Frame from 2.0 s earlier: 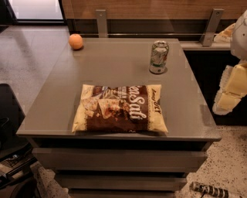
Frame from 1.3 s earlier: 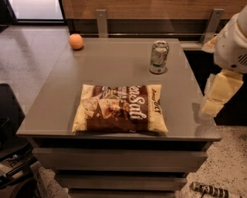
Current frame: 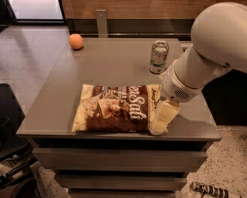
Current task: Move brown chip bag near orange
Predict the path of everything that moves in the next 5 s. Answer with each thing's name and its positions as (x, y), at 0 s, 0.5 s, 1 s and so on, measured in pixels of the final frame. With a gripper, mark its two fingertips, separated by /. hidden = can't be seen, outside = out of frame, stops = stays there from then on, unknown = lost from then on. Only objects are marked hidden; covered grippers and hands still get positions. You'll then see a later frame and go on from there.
brown chip bag: (120, 109) (116, 111) (111, 112) (108, 114) (106, 114) (105, 115) (101, 114) (99, 113) stops
robot gripper: (155, 133)/(161, 77) (145, 137)/(150, 80) (135, 141)/(139, 84) (128, 144)/(131, 87) (127, 143)/(131, 90) (125, 143)/(130, 94) (124, 138)/(128, 105) (123, 134)/(126, 113) (123, 133)/(126, 115) stops

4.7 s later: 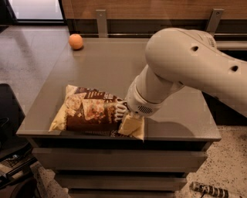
brown chip bag: (99, 112) (99, 112) (99, 112) (98, 109) (96, 92) (93, 68) (90, 43) (93, 26) (98, 20) (100, 18) (104, 17)
robot gripper: (123, 133)/(126, 115) (123, 133)/(126, 115) (123, 132)/(126, 115) (123, 122)/(125, 107) (120, 101)/(123, 87) (117, 74)/(119, 62) (113, 47)/(116, 36) (115, 32)/(117, 21) (118, 25)/(120, 16) (119, 23)/(121, 13) (120, 21)/(121, 12)

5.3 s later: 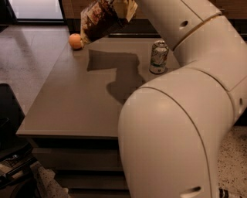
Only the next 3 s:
brown chip bag: (107, 17) (111, 19) (114, 22) (116, 27) (113, 32) (111, 33) (109, 34)
robot gripper: (121, 20)/(122, 11) (124, 19)/(124, 12) (127, 23)/(127, 15) (129, 29)/(129, 22) (126, 34)/(127, 26) (124, 35)/(125, 28) (122, 37)/(123, 29)

